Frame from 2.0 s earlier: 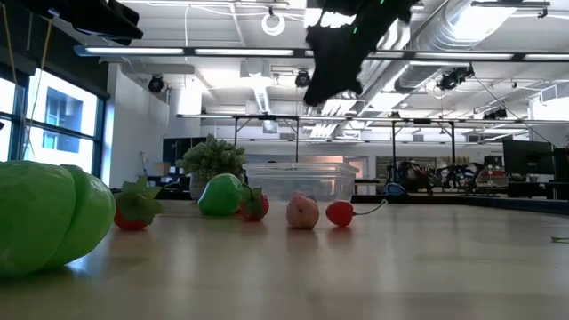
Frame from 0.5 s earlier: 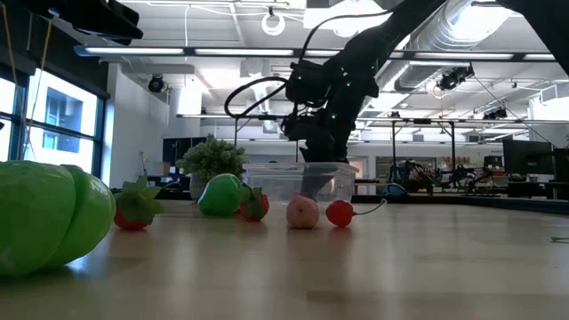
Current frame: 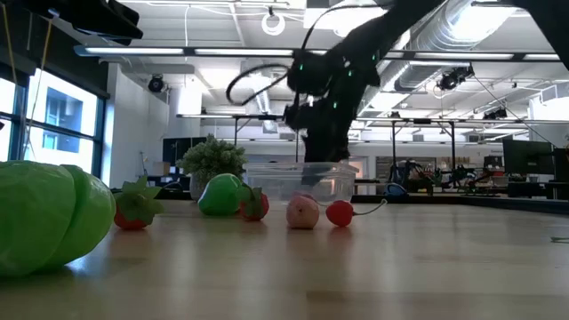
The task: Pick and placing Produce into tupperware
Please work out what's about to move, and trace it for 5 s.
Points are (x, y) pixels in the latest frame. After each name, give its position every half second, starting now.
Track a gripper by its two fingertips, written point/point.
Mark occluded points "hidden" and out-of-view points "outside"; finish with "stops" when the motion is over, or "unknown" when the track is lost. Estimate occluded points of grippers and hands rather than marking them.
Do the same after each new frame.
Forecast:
dark red cherry: hidden hidden hidden hidden hidden hidden hidden hidden (567, 221) (567, 221) (431, 142)
robot's right gripper: (304, 183)/(309, 186) (359, 59)/(363, 67) outside/(505, 5) outside outside outside outside outside outside outside (440, 146)/(436, 151)

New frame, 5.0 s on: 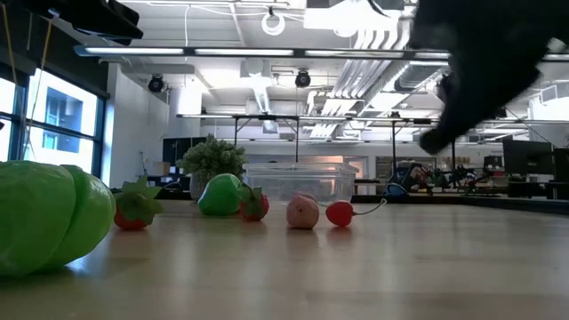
dark red cherry: (431, 142) (316, 60) (300, 148) (300, 184) (300, 191) (299, 197) stops
robot's right gripper: (440, 146)/(436, 151) (313, 59)/(318, 65) (298, 150)/(303, 153) (297, 186)/(303, 187) (297, 189)/(303, 191) (292, 188)/(301, 190) (293, 136)/(300, 142) outside/(318, 0) (333, 61)/(334, 77) (342, 169)/(339, 175) (342, 216)/(340, 217)

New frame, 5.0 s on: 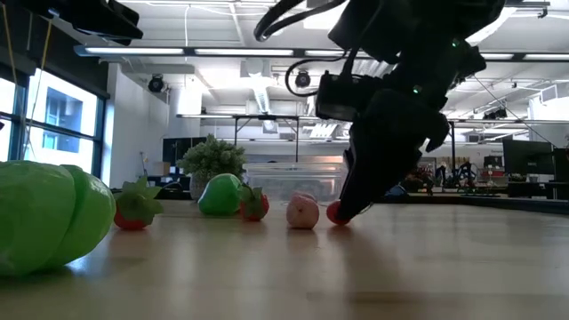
bright red cherry: (340, 213) (340, 213) (339, 213) (335, 190) (330, 161) (325, 133) (323, 171) (323, 192) (322, 194) (322, 197) (323, 199)
robot's right gripper: (342, 216)/(340, 217) (343, 220)/(340, 220) (342, 220)/(341, 220) (312, 171)/(313, 175) (271, 16)/(275, 22) (321, 109)/(324, 112) (319, 182)/(323, 184) (324, 193)/(330, 194) (318, 191)/(324, 192) (318, 191)/(323, 192) (312, 189)/(321, 192)

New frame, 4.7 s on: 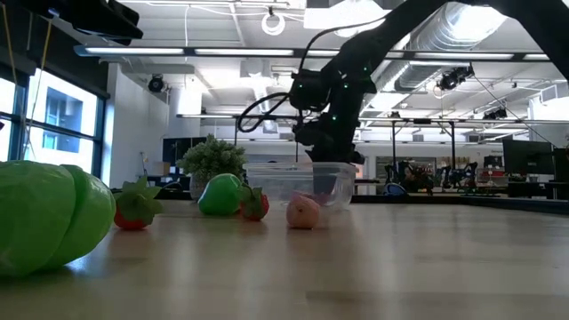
robot's right gripper: (317, 194)/(325, 196) (306, 168)/(315, 172) (295, 66)/(301, 74) (350, 37)/(349, 55) (349, 94)/(338, 107) (329, 177)/(313, 177) (316, 195)/(302, 193) (319, 202)/(303, 201) (316, 209)/(300, 207) (311, 213)/(295, 212) (311, 213)/(298, 213)

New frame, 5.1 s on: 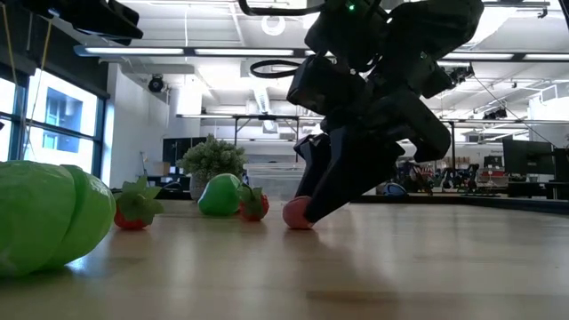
small pink peach: (300, 212) (296, 211) (297, 177) (298, 143) (299, 109) (317, 153) (327, 186) (326, 195) stops
robot's left gripper: (138, 27)/(138, 27) (138, 27)/(138, 27) (138, 27)/(138, 27) (139, 28)/(139, 28) (143, 39)/(143, 39) stops
robot's right gripper: (311, 213)/(298, 213) (306, 211)/(294, 210) (250, 131)/(245, 137) (233, 37)/(233, 43) (296, 106)/(298, 111) (321, 166)/(324, 170) (323, 189)/(326, 192) (324, 193)/(327, 195) (320, 191)/(324, 194) (315, 137)/(319, 143) (364, 40)/(364, 50)

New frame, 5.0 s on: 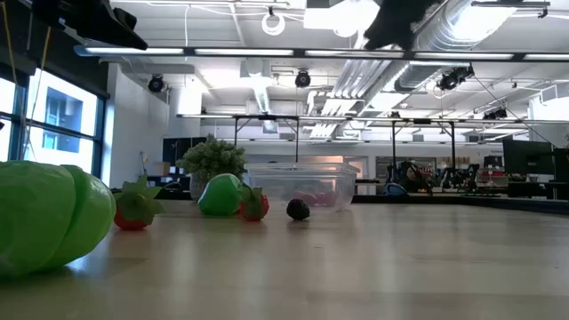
robot's left gripper: (144, 40)/(143, 40) (144, 40)/(143, 40) (144, 40)/(143, 40) (144, 40)/(143, 40) (144, 40)/(144, 40) (164, 12)/(164, 11) outside outside (259, 76)/(259, 76) (287, 149)/(280, 145) (302, 168)/(297, 164)
robot's right gripper: (364, 40)/(364, 50) (426, 38)/(420, 50) (410, 71)/(407, 76) stops

